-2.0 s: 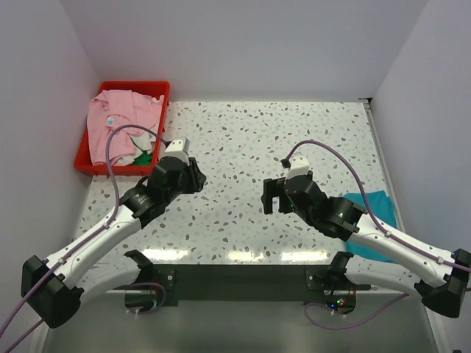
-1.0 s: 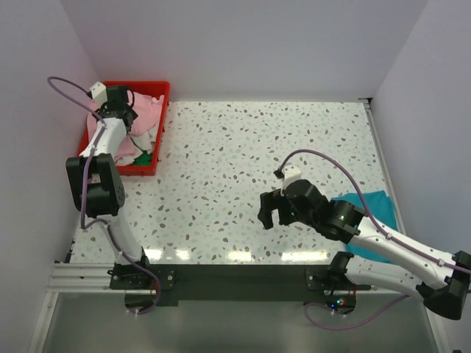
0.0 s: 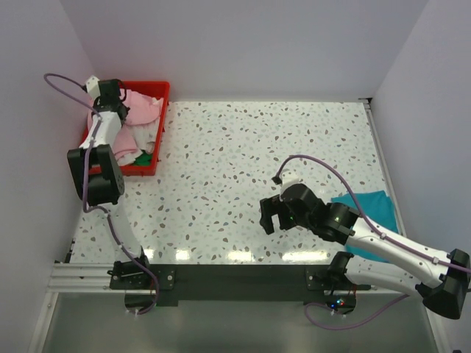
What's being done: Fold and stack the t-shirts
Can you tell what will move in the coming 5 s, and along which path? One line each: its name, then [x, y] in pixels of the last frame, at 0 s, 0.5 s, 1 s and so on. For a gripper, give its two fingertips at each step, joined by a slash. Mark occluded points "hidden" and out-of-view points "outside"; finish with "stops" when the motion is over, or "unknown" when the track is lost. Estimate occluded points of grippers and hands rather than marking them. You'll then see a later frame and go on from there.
pink t-shirt: [121, 122] [123, 121] [123, 121] [123, 121] [123, 121] [121, 117] [128, 106] [178, 113] [218, 160] [218, 160] [222, 160]
robot's left gripper: [117, 114]/[118, 113] [105, 92]/[107, 91] [102, 105]/[113, 95] [104, 116]/[112, 105] [111, 112]/[112, 111] [107, 94]/[107, 94] [111, 17]/[111, 17] [177, 35]/[177, 35] [230, 147]/[241, 146] [188, 164]/[197, 162] [172, 164]/[181, 161]
robot's right gripper: [261, 222]/[283, 212] [261, 225]/[284, 215] [262, 227]/[285, 217] [262, 228]/[285, 218] [262, 229]/[285, 219] [262, 229]/[285, 219] [262, 221]/[285, 212] [268, 211]/[293, 203] [268, 204]/[294, 199] [221, 187]/[243, 182] [199, 187]/[218, 185]

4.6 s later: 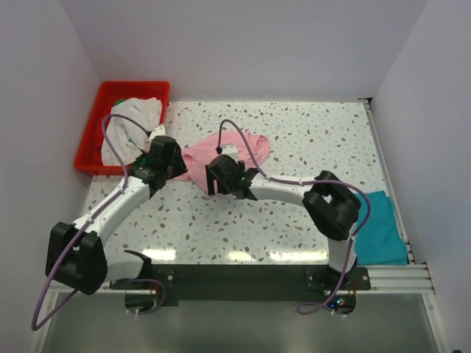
pink t-shirt: [221, 160] [223, 160] [230, 164] [243, 172] [246, 173] [247, 173] [243, 174] [232, 176] [237, 160] [241, 143] [247, 137]
robot's left gripper: [176, 168]/[185, 165] [172, 164]/[182, 161] [178, 171]/[186, 168] [172, 195]/[180, 191] [166, 200]/[174, 195] [164, 203]/[172, 198] [168, 185]/[168, 185] [133, 141]/[133, 141] [175, 83]/[175, 83] [143, 33]/[143, 33] [173, 171]/[173, 171]
robot's right gripper: [212, 187]/[232, 183] [208, 186]/[215, 186] [277, 182]/[277, 182] [299, 181]/[299, 181] [304, 178]/[304, 178] [305, 178]/[305, 178] [303, 172]/[303, 172] [337, 149]/[337, 149] [297, 75]/[297, 75] [332, 40]/[332, 40] [314, 184]/[314, 184]

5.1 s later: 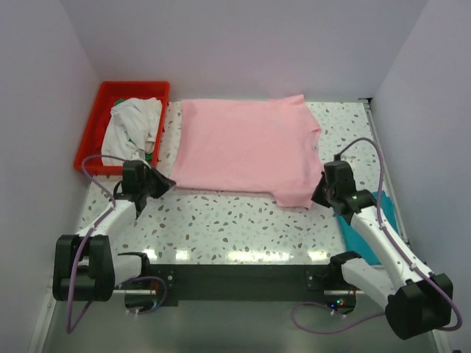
pink t-shirt: [249, 148] [250, 173] [250, 168] [249, 164] stops
robot's left gripper: [174, 182]/[174, 182] [169, 199]/[169, 199] [170, 178]/[170, 178] [173, 168]/[173, 168] [173, 168]/[176, 166] [173, 168]/[181, 162] [176, 182]/[178, 181] [176, 186]/[178, 185] [176, 187]/[180, 185] [161, 183]/[172, 175] [161, 195]/[172, 186]
robot's right gripper: [314, 195]/[314, 195] [314, 218]/[314, 218] [310, 194]/[310, 194] [309, 175]/[309, 175] [307, 170]/[308, 171] [299, 171]/[313, 177] [281, 188]/[283, 188] [276, 183]/[277, 183] [269, 164]/[276, 165] [288, 161]/[304, 166] [304, 199]/[319, 208]

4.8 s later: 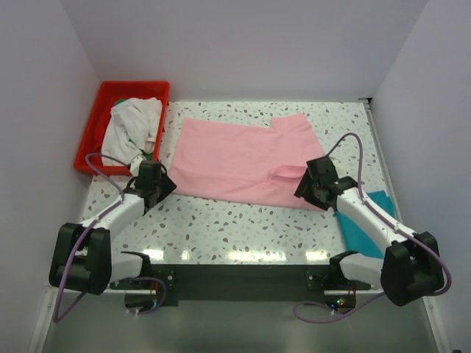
pink t-shirt: [249, 163] [248, 166] [247, 168] [247, 174] [248, 193] [248, 193] [248, 193] [248, 192] [250, 187] [249, 182] [248, 177]
robot's left gripper: [162, 194]/[172, 185] [161, 192]/[170, 183] [168, 186]/[168, 186] [160, 194]/[160, 194] [153, 209]/[164, 198] [164, 144]/[175, 138] [174, 137]/[184, 134] [180, 144]/[185, 142] [183, 141]/[184, 141] [184, 131]/[185, 130] [181, 129]/[181, 129]
robot's right gripper: [299, 195]/[314, 202] [306, 201]/[321, 211] [316, 204]/[316, 205] [319, 202]/[319, 202] [314, 210]/[332, 222] [305, 145]/[318, 149] [302, 143]/[313, 145] [302, 143]/[313, 145] [304, 139]/[304, 139] [307, 135]/[307, 135] [310, 130]/[310, 130]

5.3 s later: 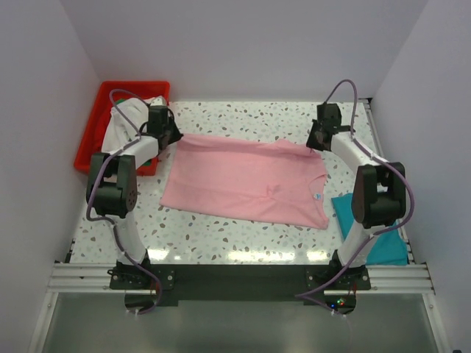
pink t-shirt: [247, 181] [244, 187] [244, 190] stops
robot's left gripper: [179, 134]/[179, 134] [176, 142]/[176, 142] [172, 155]/[173, 155] [166, 157]/[175, 152] [184, 164]/[192, 160] [187, 166]/[194, 163] [187, 171]/[193, 168] stops
robot's right gripper: [312, 145]/[312, 145] [311, 165]/[311, 165] [306, 184]/[306, 184] [304, 177]/[312, 181] [306, 178]/[314, 181] [309, 182]/[312, 183] [307, 183]/[307, 183] [304, 196]/[306, 197] [300, 181]/[306, 184] [278, 177]/[284, 178] [276, 187]/[282, 188]

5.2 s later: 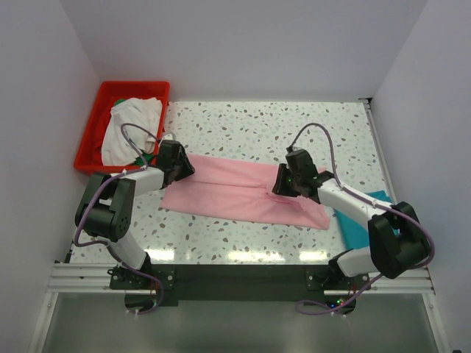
pink t-shirt: [246, 192] [246, 192] [246, 192] [246, 193] [246, 196] [246, 197] [246, 197] [246, 194] [245, 177] [247, 174] [247, 174]
robot's left gripper: [187, 172]/[193, 169] [187, 173]/[194, 170] [186, 176]/[192, 173] [186, 183]/[191, 181] [189, 166]/[195, 164] [188, 177]/[192, 175] [185, 183]/[189, 181] [185, 186]/[188, 184] [195, 196]/[198, 195] [199, 173]/[206, 171] [198, 189]/[202, 190]
robot's right gripper: [273, 190]/[279, 191] [273, 194]/[279, 194] [267, 180]/[273, 180] [265, 184]/[270, 184] [267, 193]/[271, 193] [271, 184]/[276, 184] [289, 188]/[297, 190] [301, 194]/[308, 197] [278, 139]/[289, 141] [288, 140]/[301, 143] [290, 157]/[293, 158]

